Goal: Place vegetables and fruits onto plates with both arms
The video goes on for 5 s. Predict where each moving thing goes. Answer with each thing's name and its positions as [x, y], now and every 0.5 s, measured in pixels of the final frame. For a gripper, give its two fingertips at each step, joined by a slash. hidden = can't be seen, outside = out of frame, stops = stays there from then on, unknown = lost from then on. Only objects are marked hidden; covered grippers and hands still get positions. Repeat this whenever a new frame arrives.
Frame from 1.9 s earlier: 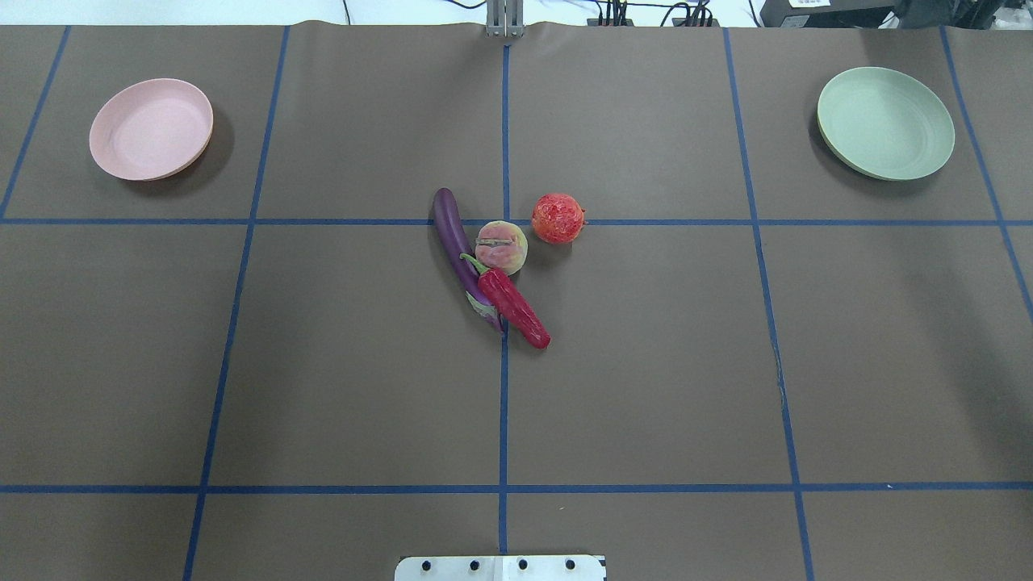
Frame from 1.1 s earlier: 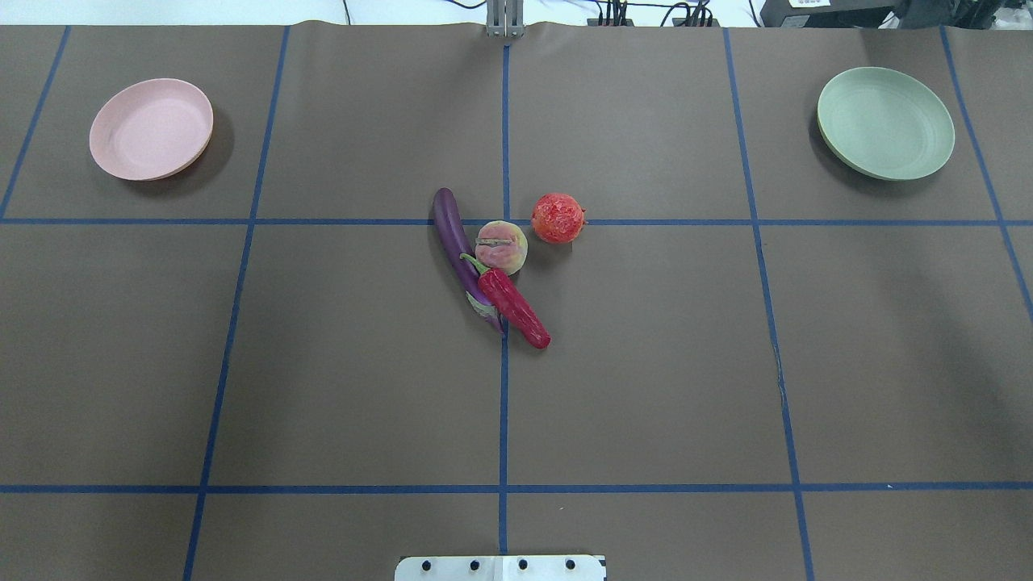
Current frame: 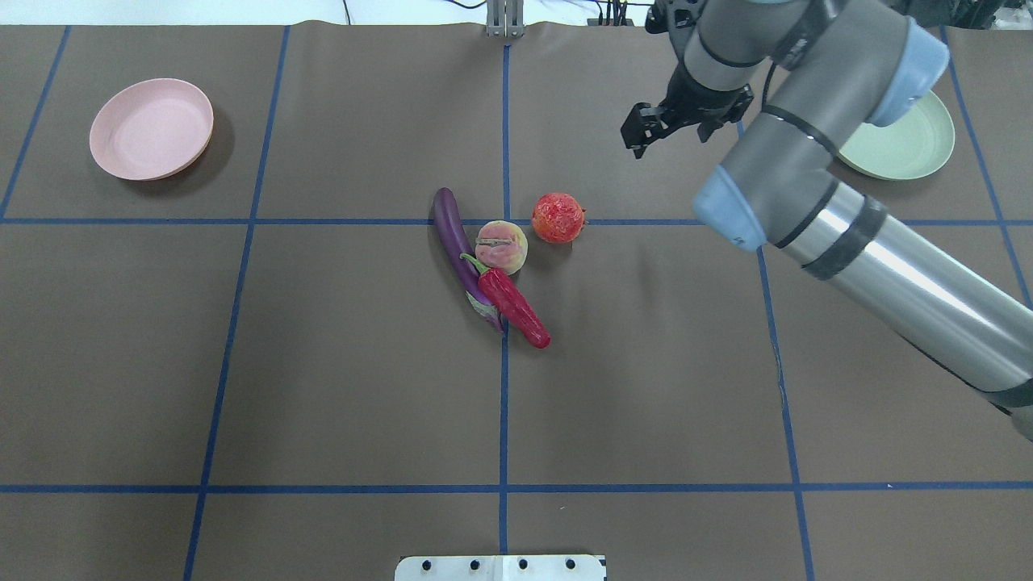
red pomegranate: [558, 218] [558, 218] [566, 212] [624, 167] [681, 123] [758, 82] [906, 94] [929, 105] [927, 119] [916, 127] [921, 126]
robot's right gripper: [643, 154]/[701, 139] [538, 172]/[595, 160] [523, 204]/[578, 191] [533, 227]/[583, 213] [572, 175]/[620, 165] [731, 89]/[778, 75] [882, 101]/[925, 87] [923, 110]/[968, 108] [901, 111]/[953, 112] [858, 64]/[907, 66] [720, 102]/[775, 93]

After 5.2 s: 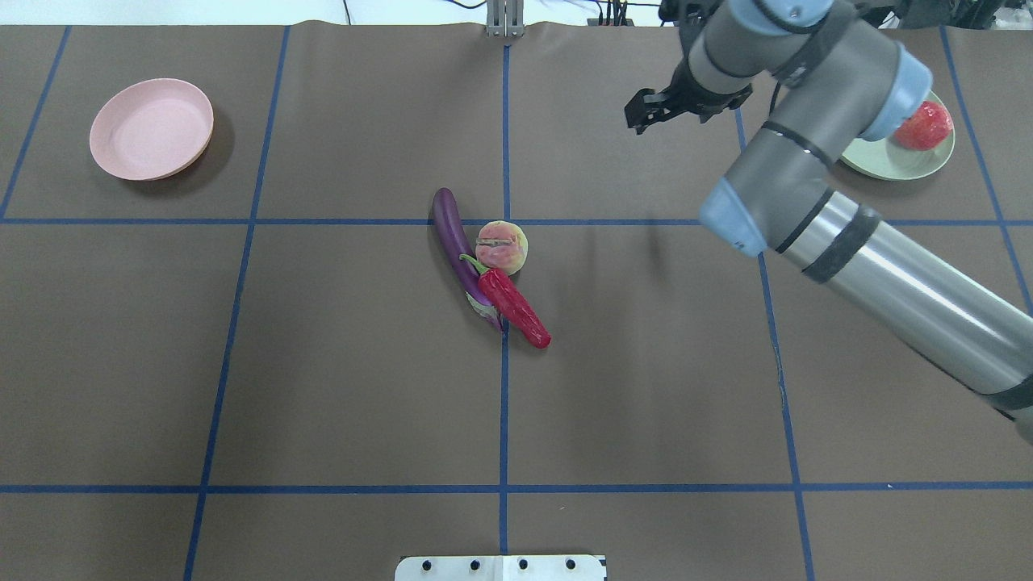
pale pink peach: [502, 247] [502, 247] [502, 247] [499, 249] [503, 238] [530, 203] [669, 88] [816, 80] [879, 103] [886, 119] [883, 118]
red chili pepper: [512, 305] [512, 305] [512, 305] [512, 305] [521, 296] [533, 284] stops
robot's right gripper: [644, 129]/[701, 119] [510, 182]/[569, 177] [471, 209]/[529, 204] [473, 232]/[530, 225] [474, 248]/[527, 241] [501, 197]/[547, 194] [644, 85]/[691, 81] [810, 66]/[854, 57] [867, 106]/[909, 98] [890, 79]/[944, 76] [976, 72]/outside

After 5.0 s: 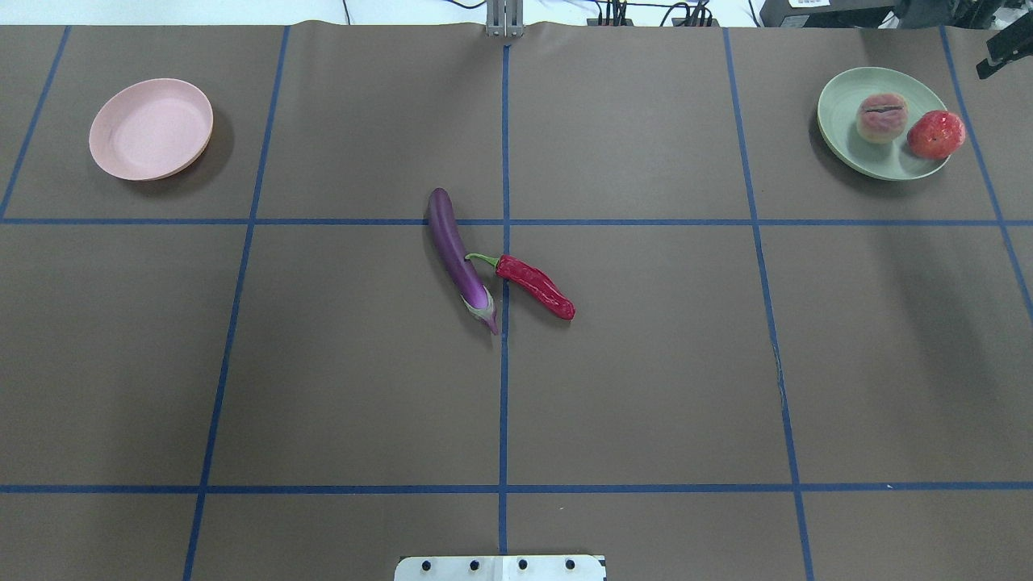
purple eggplant: [458, 260] [458, 260] [458, 260] [458, 260] [458, 260] [458, 259] [451, 254] [353, 172] [218, 94] hidden hidden
robot's left gripper: outside outside [193, 175]/[256, 176] [358, 237]/[420, 231] [412, 253]/[468, 240] [426, 261]/[470, 247] [435, 246]/[457, 240] [341, 157]/[364, 156] [192, 86]/[215, 91] [144, 103]/[167, 111] [148, 90]/[201, 110]
robot's right gripper: [982, 75]/outside outside outside stops

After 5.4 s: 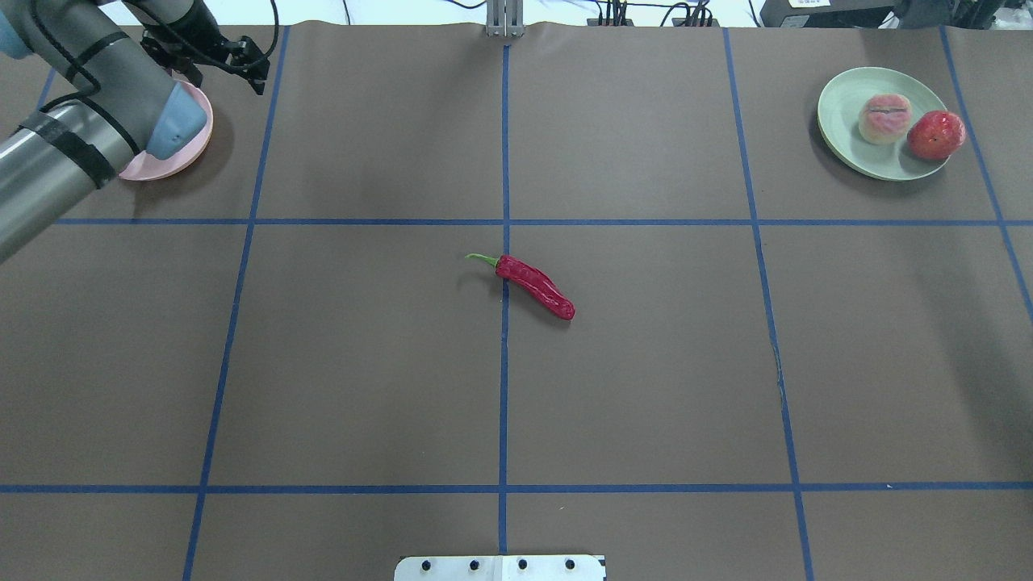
red chili pepper: [533, 284] [533, 284] [533, 284] [530, 280] [525, 269] [520, 258] [457, 196] [274, 106] [182, 87] [179, 106] [176, 126]
robot's left gripper: [212, 93]/[268, 100] [361, 182]/[417, 165] [462, 285]/[508, 251] [488, 307]/[528, 266] [504, 295]/[540, 258] [515, 272]/[530, 259] [453, 199]/[471, 192] [278, 87]/[298, 89] [149, 83]/[168, 90] [119, 94]/[162, 110] [108, 80]/[164, 98]

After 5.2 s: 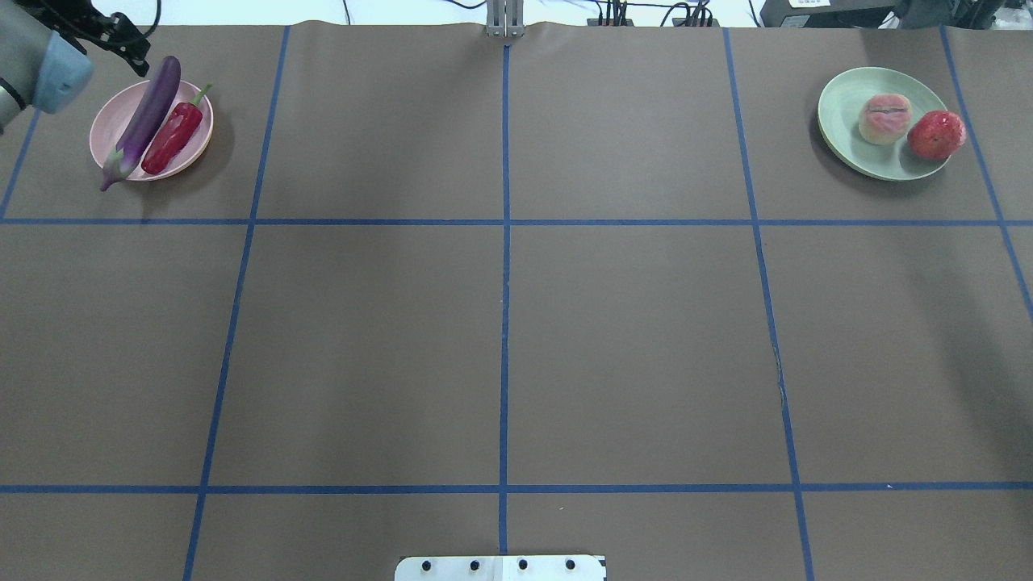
robot's left gripper: [85, 65]/[142, 79] outside outside outside outside outside outside outside stops

